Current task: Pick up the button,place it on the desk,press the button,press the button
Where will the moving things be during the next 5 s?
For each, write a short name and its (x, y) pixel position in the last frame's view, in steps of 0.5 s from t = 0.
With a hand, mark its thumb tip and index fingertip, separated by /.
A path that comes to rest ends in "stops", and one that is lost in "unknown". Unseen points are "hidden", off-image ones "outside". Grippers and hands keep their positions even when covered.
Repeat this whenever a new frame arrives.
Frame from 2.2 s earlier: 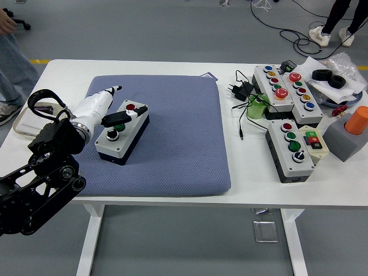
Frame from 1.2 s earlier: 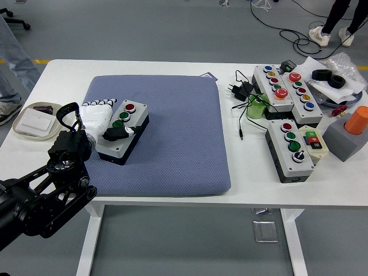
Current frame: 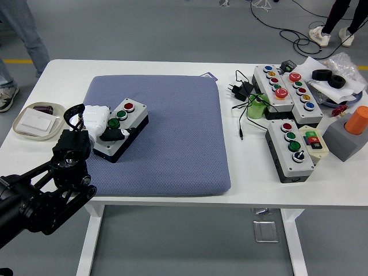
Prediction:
grey push-button control box: (120, 130) (128, 134) (147, 136) (157, 141) (161, 147) (158, 147) (157, 145) stops
white five-fingered robot hand: (135, 130)/(111, 112) (143, 133)/(121, 113) (159, 140)/(144, 114) (166, 149)/(158, 118) (168, 158)/(166, 124) (164, 155)/(165, 123) (163, 145)/(171, 116) (163, 129)/(177, 108) (162, 117)/(177, 108) (157, 129)/(169, 125) (152, 133)/(164, 129)

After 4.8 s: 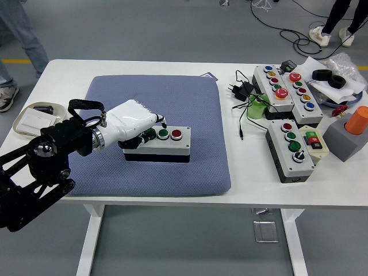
white five-fingered robot hand: (153, 132)/(165, 127) (151, 135)/(162, 132) (154, 139)/(165, 136) (155, 131)/(168, 126) (168, 136)/(179, 133) (167, 136)/(177, 133) (166, 138)/(176, 134) (162, 125)/(173, 120) (144, 84)/(157, 77) (99, 64)/(104, 49) (62, 63)/(61, 44)

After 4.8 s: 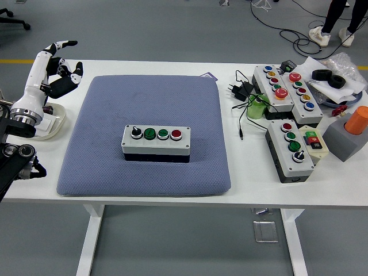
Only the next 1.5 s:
white five-fingered robot hand: (80, 63)/(76, 43) (35, 63)/(38, 45) (26, 75)/(30, 54) (33, 80)/(40, 60)

